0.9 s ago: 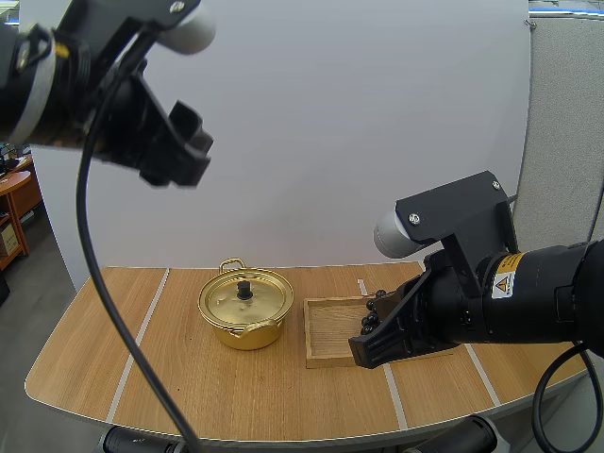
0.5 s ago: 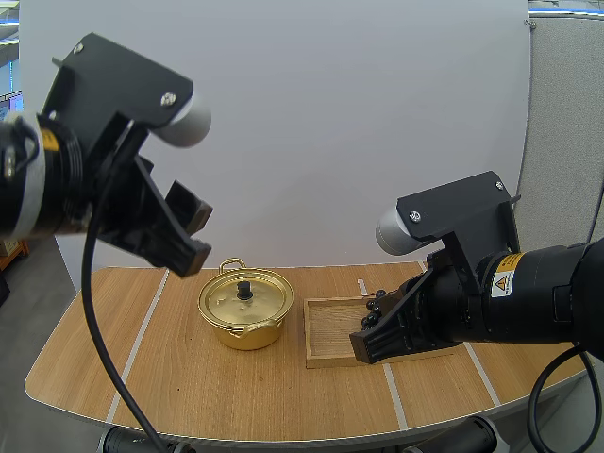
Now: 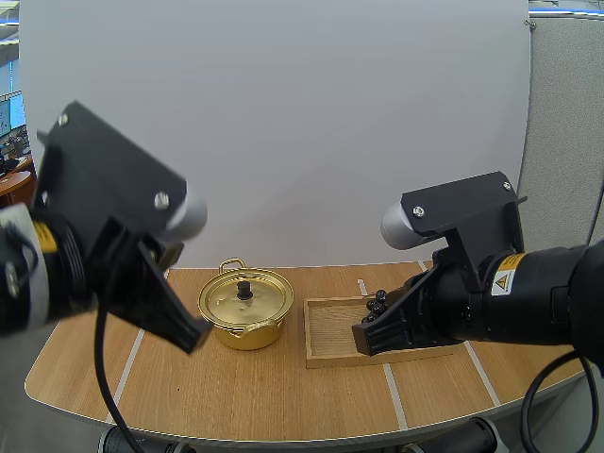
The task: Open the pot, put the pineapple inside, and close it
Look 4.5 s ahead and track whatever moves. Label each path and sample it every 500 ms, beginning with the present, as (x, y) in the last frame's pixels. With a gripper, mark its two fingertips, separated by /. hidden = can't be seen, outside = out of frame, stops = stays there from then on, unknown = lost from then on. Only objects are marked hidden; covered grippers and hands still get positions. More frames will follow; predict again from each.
left gripper: (204, 335)/(176, 253) (222, 327)/(171, 263) (217, 319)/(164, 263) (211, 314)/(153, 264) (204, 316)/(137, 265) (202, 300)/(118, 256) (214, 319)/(144, 265) (225, 353)/(134, 310) (229, 368)/(102, 348) (229, 370)/(103, 351)
right gripper: (361, 340)/(392, 298) (372, 336)/(407, 281) (369, 319)/(411, 266) (367, 310)/(414, 257) (367, 312)/(414, 259) (366, 312)/(416, 263) (364, 338)/(427, 290) (360, 368)/(458, 325) (357, 378)/(483, 343) (358, 379)/(483, 344)

